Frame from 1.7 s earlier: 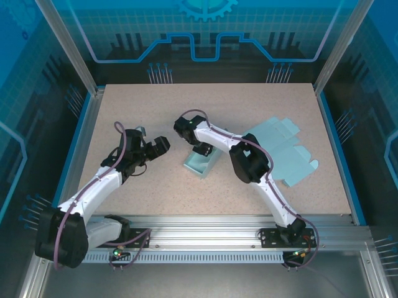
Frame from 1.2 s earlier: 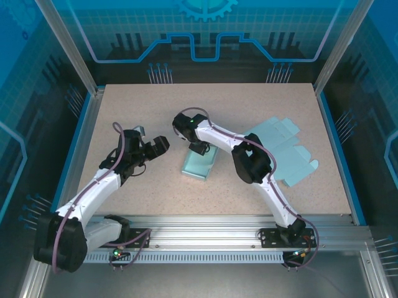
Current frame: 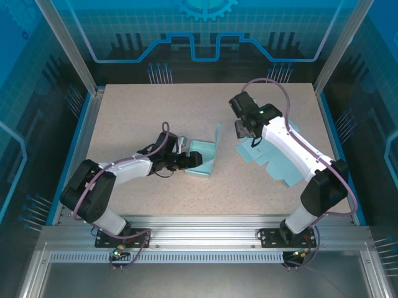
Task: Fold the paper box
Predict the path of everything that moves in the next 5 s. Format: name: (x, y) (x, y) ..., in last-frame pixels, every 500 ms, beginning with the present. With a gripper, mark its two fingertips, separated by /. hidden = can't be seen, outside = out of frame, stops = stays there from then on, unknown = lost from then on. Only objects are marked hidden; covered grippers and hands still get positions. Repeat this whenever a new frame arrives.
light blue paper box: (203, 156) (209, 155) (212, 155) (211, 155) (212, 155) (217, 153) (213, 148) (213, 148) (213, 148) (212, 147) (211, 145)
robot's left gripper: (186, 164)/(201, 161) (198, 170)/(210, 165) (170, 142)/(184, 142) (177, 144)/(187, 145) (183, 152)/(190, 151) (196, 170)/(202, 169) (187, 146)/(198, 148) (179, 141)/(191, 147) (184, 139)/(193, 143) (189, 142)/(192, 144) (192, 139)/(192, 139)
robot's right gripper: (244, 130)/(260, 127) (229, 136)/(243, 133) (209, 123)/(221, 119) (250, 132)/(266, 133) (240, 174)/(255, 176) (228, 169)/(243, 170) (236, 157)/(252, 155) (236, 138)/(251, 133) (229, 133)/(241, 128) (228, 133)/(234, 130) (228, 138)/(229, 137)

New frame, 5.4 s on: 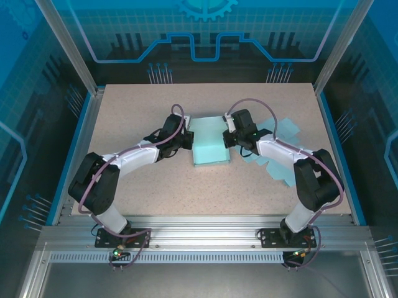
light blue paper box: (210, 142) (209, 143) (207, 147) (205, 152) (203, 156) (202, 153) (201, 151) stops
robot's left gripper: (191, 136)/(191, 137) (191, 138)/(193, 138) (191, 143)/(192, 143) (189, 152)/(192, 152) (189, 161)/(193, 160) (172, 159)/(184, 159) (157, 128)/(173, 135) (168, 123)/(178, 132) (175, 134)/(182, 140) (181, 138)/(186, 142) (183, 135)/(189, 140)
robot's right gripper: (226, 135)/(226, 135) (225, 137)/(225, 137) (225, 145)/(225, 144) (224, 151)/(225, 151) (223, 153)/(224, 153) (223, 154)/(223, 154) (220, 162)/(232, 159) (220, 148)/(236, 143) (217, 150)/(231, 144) (219, 149)/(231, 145) (219, 150)/(227, 146)

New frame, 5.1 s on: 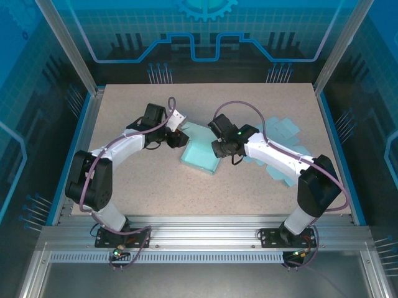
light blue paper box: (202, 149) (202, 149) (203, 145) (205, 142) (207, 125) (204, 123) (205, 125) (204, 126) stops
robot's left gripper: (183, 135)/(188, 139) (179, 129)/(188, 136) (183, 129)/(188, 132) (190, 128)/(190, 128) (191, 117)/(191, 117) (190, 115)/(190, 115) (190, 118)/(190, 118) (190, 126)/(190, 126) (193, 141)/(193, 141) (183, 148)/(191, 148) (179, 107)/(188, 107)
robot's right gripper: (219, 149)/(227, 146) (220, 148)/(228, 145) (220, 147)/(226, 145) (225, 141)/(226, 141) (224, 119)/(225, 119) (221, 117)/(221, 117) (220, 118)/(221, 118) (220, 121)/(221, 121) (220, 133)/(220, 133) stops

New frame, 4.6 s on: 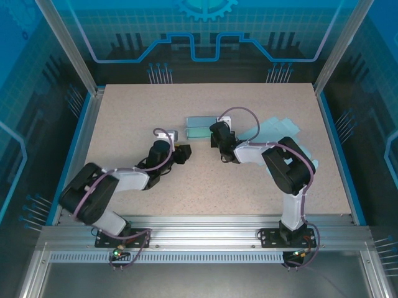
robot's left gripper: (181, 146)/(189, 146) (185, 96)/(193, 97) (201, 119)/(204, 119) (202, 123)/(204, 122) (202, 126)/(204, 125) (201, 126)/(205, 124) (192, 118)/(199, 116) (175, 127)/(182, 124) (168, 128)/(175, 125) (167, 127)/(174, 124) (165, 124)/(172, 121)
robot's right gripper: (220, 134)/(220, 134) (219, 134)/(220, 134) (219, 134)/(219, 134) (211, 142)/(226, 139) (212, 138)/(230, 134) (215, 134)/(230, 134) (215, 137)/(229, 136) (203, 150)/(213, 137) (203, 145)/(208, 135) (204, 142)/(205, 138) (204, 137)/(205, 137)

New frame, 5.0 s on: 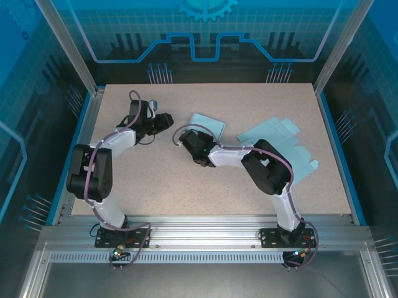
light blue paper box: (205, 129) hidden (201, 165) stops
robot's left gripper: (165, 124)/(172, 121) (157, 119)/(163, 115) (153, 121)/(160, 118) (154, 125)/(161, 122) (160, 123)/(167, 123) (166, 132)/(172, 135) (170, 148)/(177, 152) (174, 151)/(180, 155) (177, 150)/(181, 152) (181, 152)/(181, 152) (185, 152)/(185, 152)
robot's right gripper: (204, 137)/(205, 137) (203, 144)/(204, 143) (206, 158)/(206, 158) (204, 162)/(206, 155) (203, 161)/(206, 151) (203, 145)/(212, 134) (235, 161)/(246, 158) (221, 167)/(232, 165) (217, 164)/(223, 162) (220, 162)/(220, 162) (221, 159)/(221, 159)

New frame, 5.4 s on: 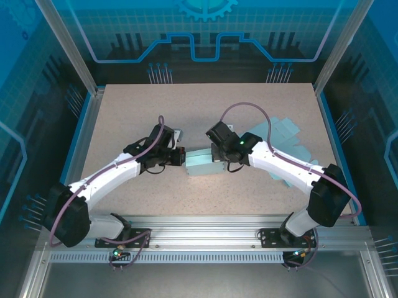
robot's left gripper: (184, 157)/(185, 157) (184, 156)/(185, 156) (185, 154)/(185, 154) (184, 155)/(184, 155) (183, 154)/(183, 154) (183, 154)/(183, 154) (182, 156)/(183, 156) (176, 162)/(189, 163) (173, 155)/(188, 154) (177, 159)/(184, 157) (179, 156)/(183, 154)
robot's right gripper: (220, 151)/(220, 151) (220, 150)/(221, 150) (222, 154)/(222, 154) (221, 154)/(222, 154) (221, 154)/(221, 154) (220, 155)/(221, 155) (220, 157)/(220, 157) (218, 158)/(218, 158) (218, 158)/(218, 158) (218, 158)/(218, 158) (213, 162)/(223, 160)

